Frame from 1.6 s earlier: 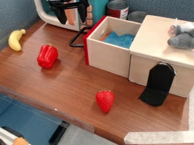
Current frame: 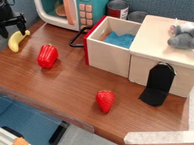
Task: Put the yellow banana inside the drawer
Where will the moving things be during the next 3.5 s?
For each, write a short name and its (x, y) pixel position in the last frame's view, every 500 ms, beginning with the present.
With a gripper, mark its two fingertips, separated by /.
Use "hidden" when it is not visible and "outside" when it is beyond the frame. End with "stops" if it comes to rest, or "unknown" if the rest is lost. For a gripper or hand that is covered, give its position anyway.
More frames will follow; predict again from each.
yellow toy banana: (17, 40) (18, 41) (20, 41) (45, 19) (85, 13) (106, 24) (110, 32) (113, 39)
black robot gripper: (6, 38)/(24, 35) (9, 39)/(23, 37) (12, 40)/(23, 39) (36, 18)/(49, 16) (76, 12)/(90, 10) (94, 16)/(110, 15) (93, 16)/(112, 15) (91, 17)/(114, 15)

